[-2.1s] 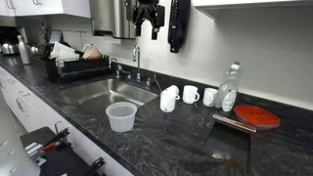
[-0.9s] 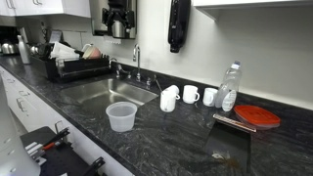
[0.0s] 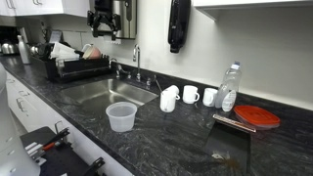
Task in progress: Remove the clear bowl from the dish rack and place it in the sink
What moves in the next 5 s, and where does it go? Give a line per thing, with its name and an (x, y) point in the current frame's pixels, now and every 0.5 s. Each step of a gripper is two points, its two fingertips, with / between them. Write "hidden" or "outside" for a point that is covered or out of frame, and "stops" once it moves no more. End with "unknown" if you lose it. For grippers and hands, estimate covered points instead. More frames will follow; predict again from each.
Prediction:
gripper: (112, 41)/(96, 38) (96, 45)/(79, 43) (97, 45)/(80, 43) (95, 46)/(78, 44) (87, 49)/(71, 47) (84, 47)/(69, 46) (84, 47)/(69, 46) (81, 47)/(67, 46) (74, 51)/(60, 50) (76, 53)/(63, 52) (79, 55)/(65, 54)

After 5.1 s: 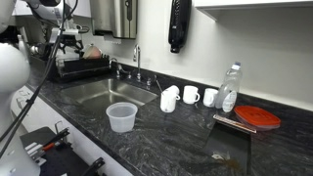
clear rectangular plastic bowl: (67, 53) (67, 53) (67, 53) (67, 53) (66, 52) (67, 50) (68, 47) (69, 41) (73, 47) (76, 53) (80, 58)
gripper: (79, 55)/(65, 55) (78, 57)/(65, 58) (78, 57)/(72, 58) (77, 55)/(75, 56) (77, 54)/(75, 54) (78, 51)/(77, 51) (79, 44)/(78, 44) (81, 39)/(80, 39) (84, 39)/(83, 39) (86, 48)/(85, 48) (81, 57)/(80, 57)

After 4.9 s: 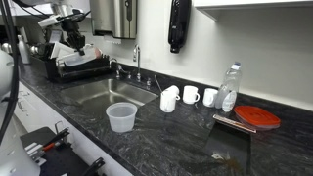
clear rectangular plastic bowl: (79, 57) (82, 61) (85, 65) (87, 70) (88, 78) (89, 87) (91, 92) (94, 95) (98, 100) (101, 101) (103, 101)
gripper: (83, 55)/(81, 55) (81, 57)/(80, 57) (82, 59)/(81, 59) (88, 71)/(87, 71) (91, 82)/(91, 81) (91, 91)/(91, 90) (90, 94)/(89, 94) (96, 95)/(95, 95) (101, 101)/(100, 101) (106, 99)/(105, 99) (109, 95)/(103, 93)

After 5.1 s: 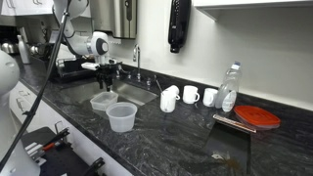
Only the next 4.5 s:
gripper: (108, 91)/(101, 89) (91, 82)/(82, 79) (86, 71)/(77, 69) stops

